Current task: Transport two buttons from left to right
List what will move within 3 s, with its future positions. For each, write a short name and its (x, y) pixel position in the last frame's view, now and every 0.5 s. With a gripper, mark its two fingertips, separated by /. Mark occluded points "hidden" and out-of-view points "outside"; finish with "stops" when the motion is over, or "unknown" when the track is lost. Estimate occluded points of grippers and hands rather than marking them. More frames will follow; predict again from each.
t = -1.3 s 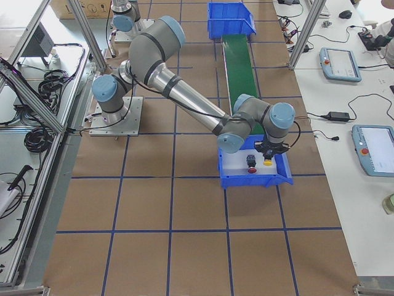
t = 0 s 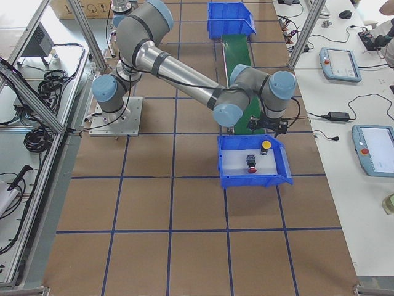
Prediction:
robot's right gripper: (255, 133)/(276, 137) (243, 85)/(263, 90) (220, 50)/(237, 55) (211, 36)/(224, 43) (209, 35)/(213, 46) (209, 40)/(209, 52) (208, 41)/(208, 52)

